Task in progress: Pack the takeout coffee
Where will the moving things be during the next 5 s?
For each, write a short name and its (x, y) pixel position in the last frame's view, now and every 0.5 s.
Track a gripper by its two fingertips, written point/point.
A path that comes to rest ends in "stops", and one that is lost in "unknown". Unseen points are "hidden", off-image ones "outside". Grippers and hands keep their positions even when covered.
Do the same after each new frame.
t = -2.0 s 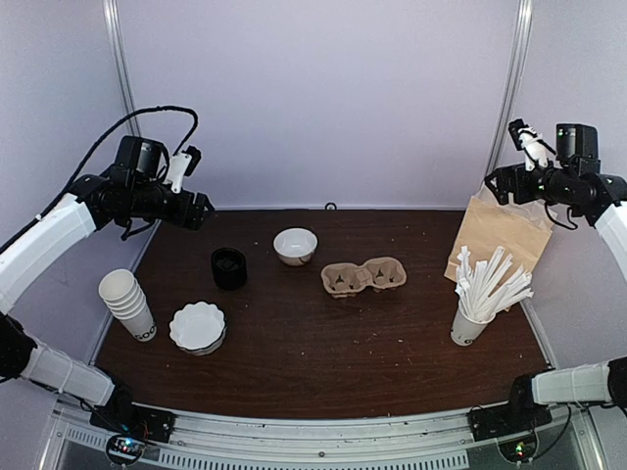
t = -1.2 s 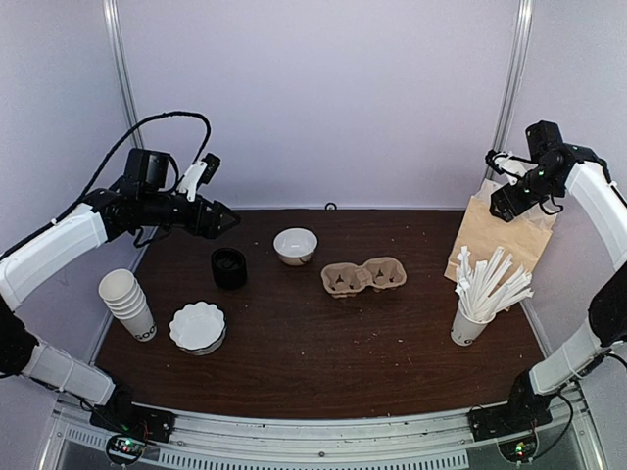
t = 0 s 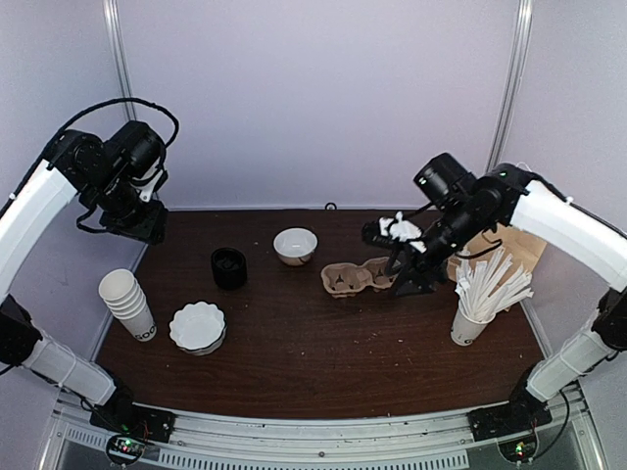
stack of white paper cups: (129, 307) (129, 307) (129, 307) (129, 307) (127, 309) (127, 309) (128, 289) (145, 257) (151, 255) (147, 250) (149, 243)
single white paper cup: (123, 297) (123, 297) (123, 297) (123, 297) (121, 299) (121, 299) (121, 279) (140, 247) (145, 244) (143, 235) (146, 234)
robot's left gripper: (137, 232)/(162, 238) (116, 270)/(135, 274) (120, 285)/(135, 288) (129, 283)/(136, 285) (126, 283)/(130, 284) (126, 284)/(130, 285) (126, 264)/(127, 264) (149, 233)/(150, 233) (153, 229)/(153, 229) (153, 221)/(154, 222) (154, 224)/(155, 224)
robot's right gripper: (388, 297)/(386, 276) (353, 342)/(349, 324) (361, 355)/(358, 339) (361, 354)/(358, 339) (361, 353)/(358, 338) (362, 353)/(358, 338) stops

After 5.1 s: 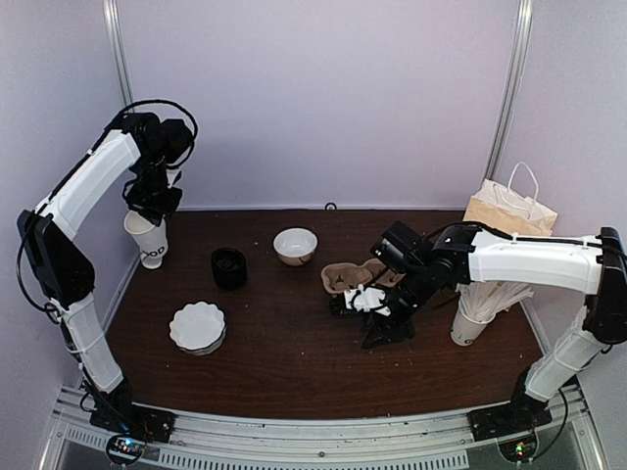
stack of white paper cups: (150, 241) (150, 241) (150, 241) (150, 241) (150, 241) (150, 241) (150, 241) (153, 239) (164, 227) (188, 210) (251, 212)
single white paper cup: (147, 234) (229, 271) (295, 323) (307, 335) stops
robot's left gripper: (158, 224)/(158, 224) (261, 273)/(261, 273) (305, 317)/(305, 318) (305, 312)/(316, 332) (164, 201)/(203, 216) (128, 236)/(161, 236) (139, 247)/(168, 242) (141, 248)/(169, 242) (144, 249)/(167, 244) (171, 214)/(197, 214) (245, 220)/(262, 237)
robot's right gripper: (365, 347)/(362, 332) (398, 256)/(402, 244) (399, 253)/(403, 243) (398, 255)/(402, 245) (397, 256)/(401, 246) (399, 262)/(404, 249) (401, 265)/(406, 251) (401, 268)/(406, 253) (401, 268)/(406, 253) (398, 248)/(402, 233) (373, 214)/(375, 197)

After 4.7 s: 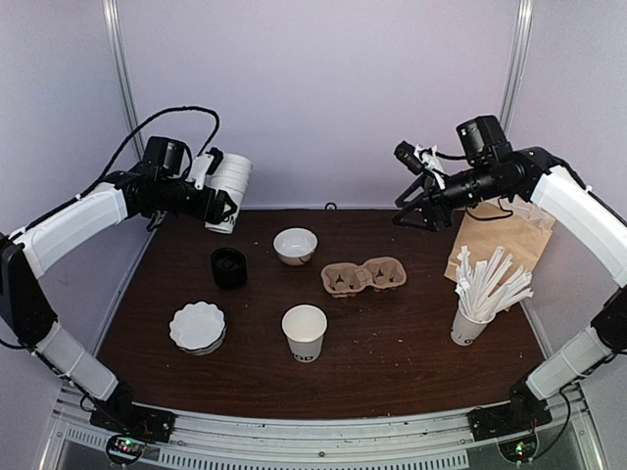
stack of white paper cups: (228, 193) (266, 224) (294, 243) (311, 228) (334, 213) (382, 215) (388, 228) (386, 232) stops
robot's left gripper: (210, 202)/(234, 209) (265, 231)/(276, 253) (276, 248)/(282, 273) (271, 238)/(282, 271) (239, 224)/(260, 261) (242, 227)/(262, 264) (246, 232)/(265, 268) (248, 234)/(266, 270) (247, 232)/(268, 266) (193, 217)/(218, 226) (198, 244)/(219, 249)
robot's right gripper: (393, 220)/(397, 205) (353, 224)/(354, 207) (327, 229)/(324, 211) (320, 237)/(320, 237) (346, 210)/(347, 210) (388, 213)/(388, 213) (385, 224)/(386, 223) (381, 223)/(387, 213) (385, 203)/(396, 188) (383, 275)/(384, 255) (374, 343)/(370, 325)

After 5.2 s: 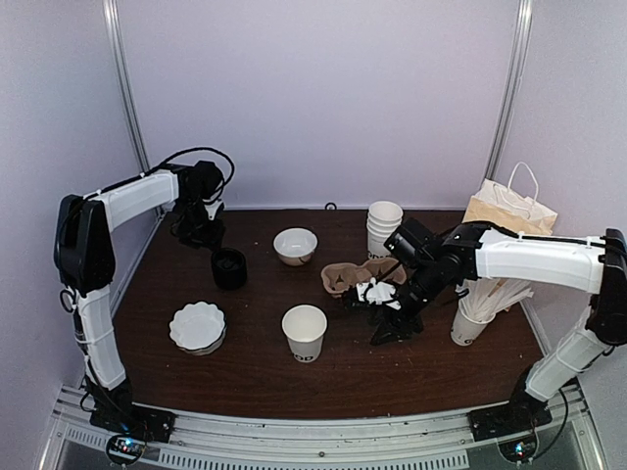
black cup lid: (228, 259) (228, 259) (227, 260) (227, 260) (227, 260) (226, 258) (228, 242) (269, 229) (317, 294) (365, 316) (374, 320)
robot's left gripper: (198, 248)/(218, 252) (203, 254)/(216, 257) (206, 257)/(214, 260) (210, 258)/(215, 259) (209, 261)/(218, 263) (211, 260)/(215, 261) (211, 243)/(215, 243) (253, 215)/(257, 215) (267, 202)/(271, 202) (259, 230)/(269, 233) (255, 231)/(269, 237)
robot's right gripper: (372, 345)/(369, 327) (368, 345)/(364, 327) (367, 346)/(364, 329) (368, 346)/(364, 329) (367, 347)/(364, 329) (367, 348)/(363, 331) (365, 343)/(362, 325) (333, 224)/(341, 210) (312, 211)/(317, 215) (352, 250)/(358, 240) (387, 327)/(386, 312)

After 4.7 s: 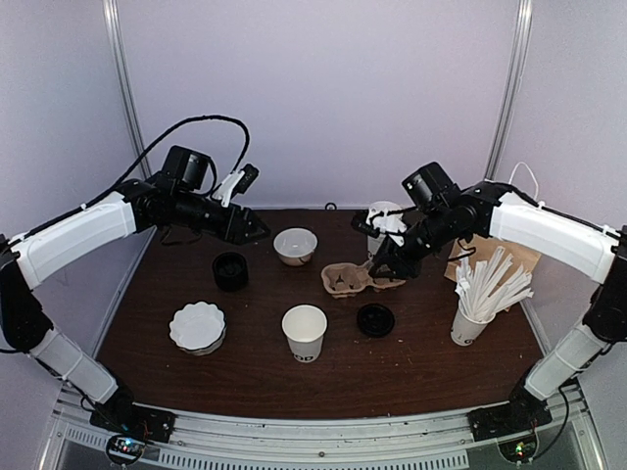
black cup lid: (374, 320) (374, 320) (374, 321) (375, 323) (372, 315) (343, 261) (320, 226) (316, 225) stops
robot's left gripper: (257, 229)/(269, 233) (253, 238)/(267, 245) (251, 234)/(265, 243) (250, 235)/(264, 244) (250, 236)/(264, 245) (258, 225)/(273, 242) (300, 229)/(311, 266) (299, 217)/(319, 265) (301, 214)/(322, 259) (307, 211)/(328, 249) (300, 209)/(318, 246)
robot's right gripper: (370, 276)/(374, 264) (387, 333)/(385, 319) (384, 340)/(380, 324) (381, 340)/(378, 330) (379, 335)/(379, 333) (339, 259)/(339, 257) (324, 235)/(324, 235) (323, 231)/(322, 231) (321, 227)/(321, 227) (321, 227)/(320, 227) (371, 218)/(369, 211)

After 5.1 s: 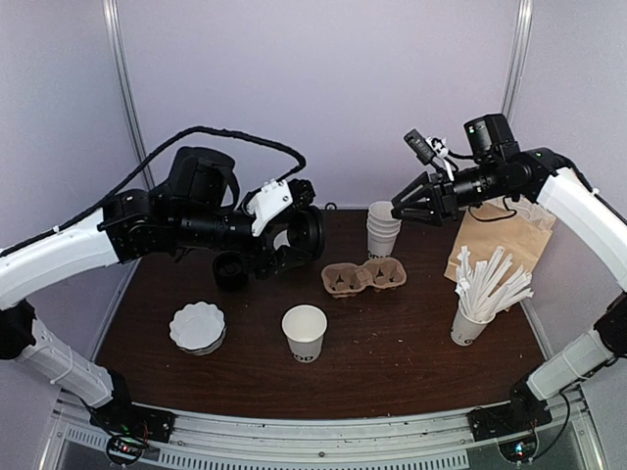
black cup lid: (309, 232) (292, 305) (300, 316) (305, 322) stops
robot's left gripper: (296, 220)/(309, 258) (280, 291)/(284, 324) (293, 301)/(296, 330) (294, 306)/(298, 335) (296, 306)/(300, 342) (279, 258)/(286, 302) (239, 279)/(264, 294) (261, 293)/(285, 295) (275, 311)/(297, 312) (278, 314)/(299, 314) (281, 316)/(300, 316)
robot's right gripper: (393, 215)/(393, 205) (402, 257)/(403, 243) (402, 274)/(402, 258) (404, 278)/(404, 262) (404, 279)/(404, 262) (393, 262)/(395, 248) (342, 289)/(346, 281) (329, 310)/(333, 305) (327, 316)/(330, 312) (325, 321)/(329, 318) (326, 325)/(330, 324)

